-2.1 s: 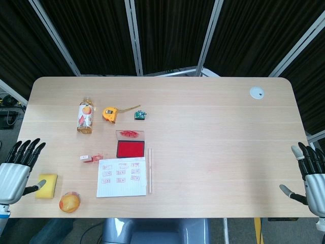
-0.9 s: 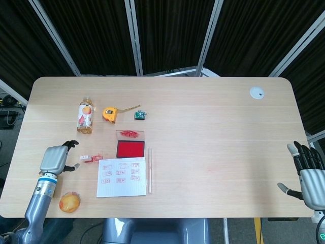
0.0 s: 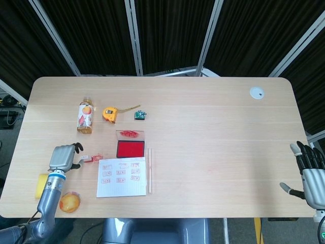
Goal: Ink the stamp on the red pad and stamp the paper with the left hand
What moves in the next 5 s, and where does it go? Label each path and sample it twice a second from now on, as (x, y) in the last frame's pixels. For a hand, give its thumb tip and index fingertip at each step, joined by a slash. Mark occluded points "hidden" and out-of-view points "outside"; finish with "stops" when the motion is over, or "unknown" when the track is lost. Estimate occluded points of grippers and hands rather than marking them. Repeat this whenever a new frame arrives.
small white and red stamp: (86, 159) (86, 159) (86, 159) (87, 158) (87, 158) (97, 152) (118, 145) (124, 146) (127, 148) stops
left robot hand: (83, 160)/(83, 150) (84, 160)/(85, 151) (87, 159)/(88, 151) (88, 159)/(88, 153) (89, 159)/(88, 154) (98, 153)/(98, 147) (119, 147)/(119, 142) (126, 148)/(126, 143) (128, 150)/(129, 144) stops
right robot hand: (281, 184)/(291, 144) (280, 183)/(291, 144) (281, 183)/(291, 144) (281, 182)/(291, 144) (281, 181)/(292, 143) (283, 180)/(294, 142) (288, 177)/(302, 139) (291, 176)/(306, 138) stops

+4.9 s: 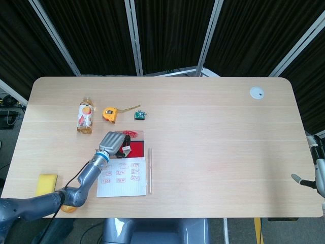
small white and red stamp: (127, 149) (125, 148) (110, 169) (125, 184) (133, 185) (135, 185) (134, 185) (134, 186) (134, 185) (135, 180) (118, 163)
left robot hand: (128, 151)/(128, 146) (126, 150)/(126, 144) (111, 171)/(112, 165) (125, 187)/(127, 180) (133, 187)/(135, 181) (136, 187)/(137, 181) (135, 187)/(137, 182) (135, 188)/(137, 182) (136, 187)/(137, 182) (136, 182)/(137, 176) (119, 166)/(119, 160)

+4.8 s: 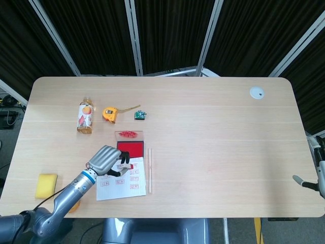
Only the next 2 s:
small white and red stamp: (125, 166) (106, 159) (95, 155) stops
left robot hand: (126, 169)/(127, 163) (107, 161)/(107, 155) (96, 157)/(96, 151) stops

